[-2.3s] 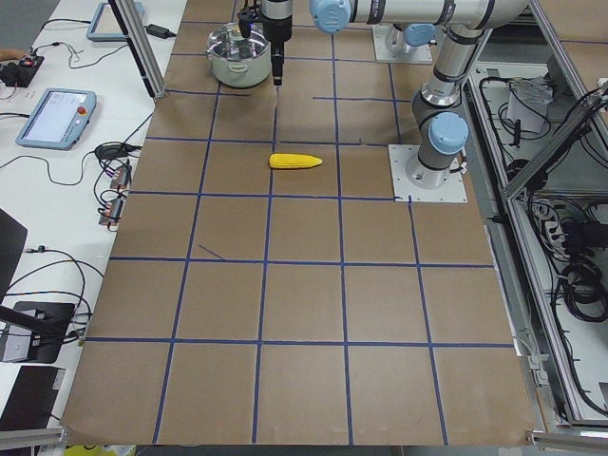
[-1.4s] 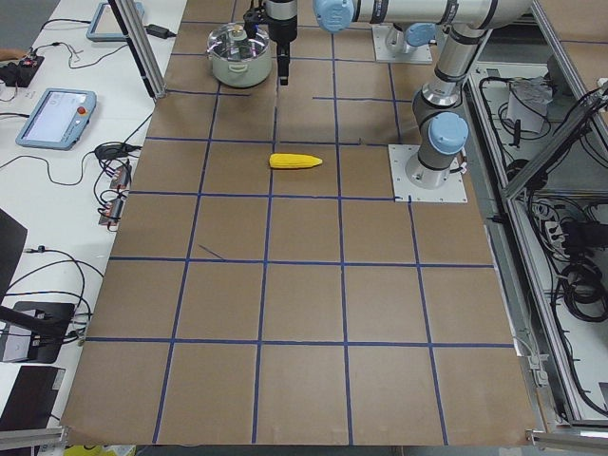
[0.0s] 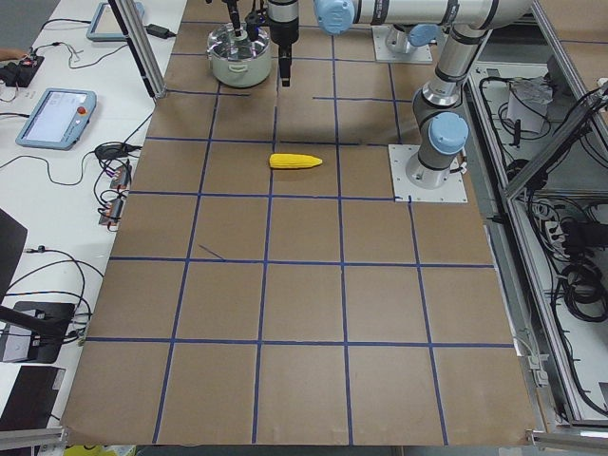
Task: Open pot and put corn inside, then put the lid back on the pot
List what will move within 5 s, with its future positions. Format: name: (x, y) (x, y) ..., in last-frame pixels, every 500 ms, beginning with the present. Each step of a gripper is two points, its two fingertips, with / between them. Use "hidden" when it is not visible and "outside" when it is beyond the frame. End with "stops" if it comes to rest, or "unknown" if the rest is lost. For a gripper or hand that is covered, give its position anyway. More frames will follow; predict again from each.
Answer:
yellow corn cob: (295, 162) (295, 162) (295, 162) (295, 162) (295, 162) (295, 162) (294, 161) (293, 159) (282, 142) (261, 104) (249, 74)
glass pot lid: (238, 42) (239, 39) (240, 36) (250, 22) (260, 9) (269, 1) (275, 0) (280, 0) (285, 0) (291, 0) hidden
robot's left gripper: (286, 87)/(287, 68) (286, 87)/(287, 68) (286, 87)/(287, 68) (287, 88)/(287, 69) (288, 102)/(289, 83) (286, 141)/(288, 121) (282, 165)/(286, 146) (283, 171)/(285, 156) (272, 150)/(274, 142) (249, 107)/(250, 100) (229, 64)/(230, 58)
robot's right gripper: (240, 39)/(237, 27) (241, 40)/(239, 31) (243, 30)/(242, 22) outside outside outside outside outside outside stops

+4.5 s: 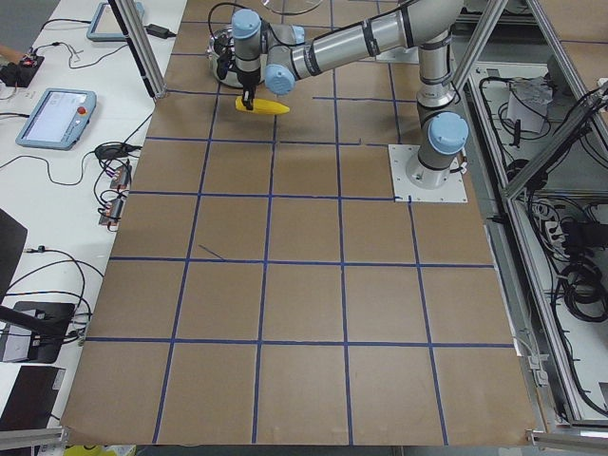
yellow corn cob: (261, 105) (250, 76) (238, 46) (236, 46) (235, 52) stops
glass pot lid: (291, 0) hidden hidden hidden hidden hidden (240, 26) (236, 34) (237, 36) stops
robot's left gripper: (250, 110)/(252, 103) (230, 66)/(231, 60) (224, 46)/(225, 41) (227, 50)/(229, 41) (223, 57)/(226, 40) (224, 73)/(228, 55) (256, 84)/(259, 65) (276, 78)/(279, 60) stops
robot's right gripper: outside outside outside outside outside outside (247, 13)/(244, 6) (238, 29)/(235, 22) (240, 33)/(237, 26) stops

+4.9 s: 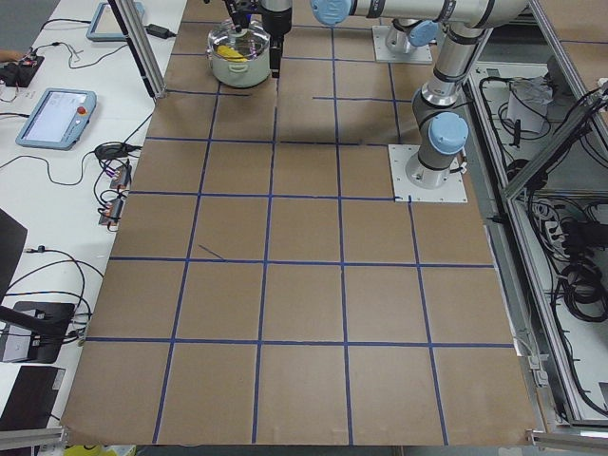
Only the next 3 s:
robot's right gripper: (241, 34)/(238, 27) (241, 36)/(238, 29) (240, 36)/(237, 30) (239, 37)/(235, 28) (247, 21)/(243, 13) outside (293, 0)/outside

